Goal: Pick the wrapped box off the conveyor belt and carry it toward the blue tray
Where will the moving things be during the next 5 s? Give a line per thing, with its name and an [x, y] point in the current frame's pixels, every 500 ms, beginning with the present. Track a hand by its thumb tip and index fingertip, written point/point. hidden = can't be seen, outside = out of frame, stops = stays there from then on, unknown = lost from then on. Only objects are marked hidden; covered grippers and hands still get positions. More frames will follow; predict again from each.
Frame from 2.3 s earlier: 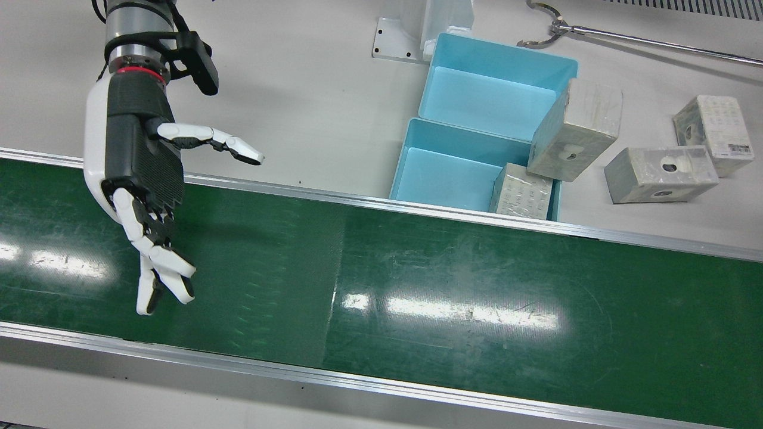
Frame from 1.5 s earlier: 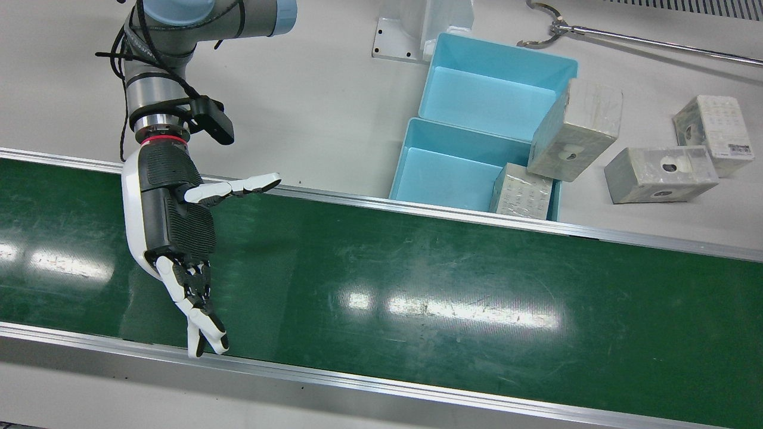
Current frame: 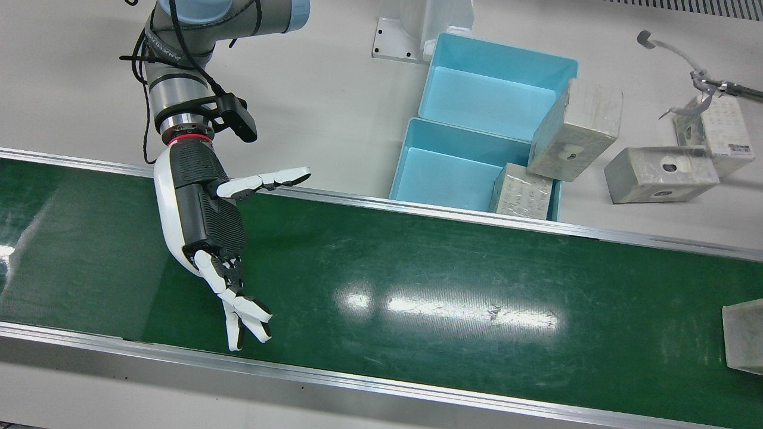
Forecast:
large plastic-wrapped box: [749, 336] [731, 329] [713, 322] [695, 316] [672, 311] [628, 305] [586, 299] [550, 294] [507, 287] [455, 280] [406, 273]
small wrapped white box: [577, 130] [597, 130] [632, 134] [688, 145] [730, 154] [726, 154] [723, 155] [724, 156] [725, 156] hidden hidden
wrapped white box with dark circles: [660, 175] [660, 175] [660, 175] [660, 175] [660, 175] [660, 175] [661, 177] [662, 185] [679, 195] [713, 207] [745, 218]
white box with printed text: [713, 135] [713, 135] [713, 135] [713, 135] [713, 135] [713, 135] [716, 144] [727, 182] [733, 203] hidden hidden
metal reacher tool: [712, 86] [696, 117] [687, 136] hidden hidden hidden [653, 63] [676, 120] [690, 161] [693, 182] [695, 196]
five-fingered robot hand: [309, 174]/[271, 317] [301, 175]/[259, 316] [294, 177]/[250, 318] [290, 178]/[242, 322] [290, 178]/[240, 325] [304, 175]/[258, 322] [313, 174]/[270, 322] [309, 180]/[264, 326] [308, 184]/[263, 330] [312, 186]/[268, 331] [315, 189]/[272, 333]

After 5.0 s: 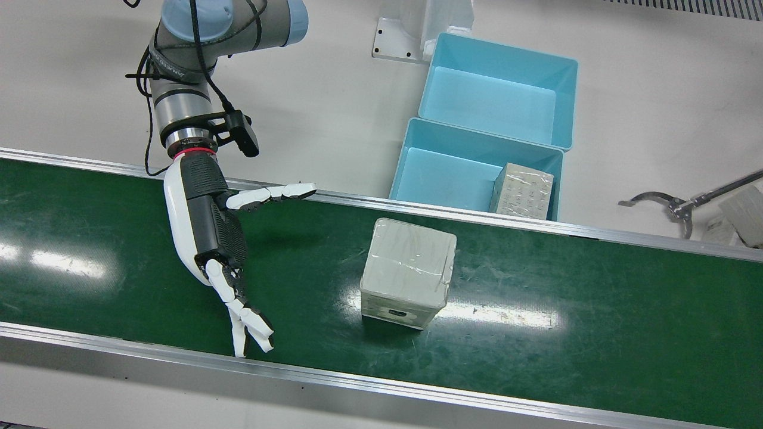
large plastic-wrapped box: [408, 273] [385, 270] [347, 264] [307, 257] [317, 230] [395, 177] [473, 127] [529, 122] [579, 116] [612, 106] [643, 98]
metal reacher tool: [696, 201] [682, 133] [673, 101] [666, 78] [662, 64] stops
five-fingered robot hand: [315, 188]/[272, 332] [314, 193]/[270, 336] [301, 202]/[278, 325] [285, 212]/[288, 310] [302, 197]/[322, 278] [363, 149]/[385, 225] [423, 103]/[448, 174] [480, 99]/[511, 172] [530, 94]/[569, 166] [560, 88]/[616, 152] [588, 82]/[658, 138]

